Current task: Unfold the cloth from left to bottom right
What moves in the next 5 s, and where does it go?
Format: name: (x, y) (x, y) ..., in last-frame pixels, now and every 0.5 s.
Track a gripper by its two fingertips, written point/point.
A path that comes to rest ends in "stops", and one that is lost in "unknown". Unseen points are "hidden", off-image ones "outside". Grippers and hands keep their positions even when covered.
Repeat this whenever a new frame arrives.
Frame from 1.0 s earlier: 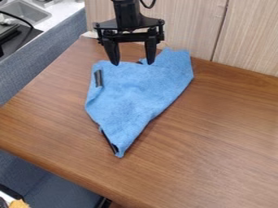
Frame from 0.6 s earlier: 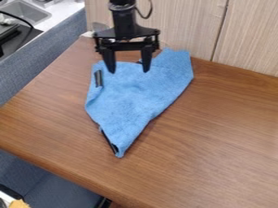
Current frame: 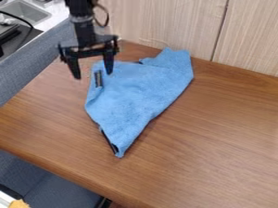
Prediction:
blue cloth: (134, 93) (134, 93) (135, 93) (139, 93) (143, 94) (150, 102) (160, 119) (164, 133) (166, 135) stops
black robot gripper: (78, 79)/(109, 74) (80, 92)/(106, 89) (94, 89)/(109, 88) (118, 84)/(129, 83) (141, 78)/(150, 78) (176, 104)/(186, 106) (192, 156)/(201, 160) (195, 191)/(205, 198) (195, 199)/(212, 206) (180, 188)/(217, 206) (181, 173)/(218, 202)

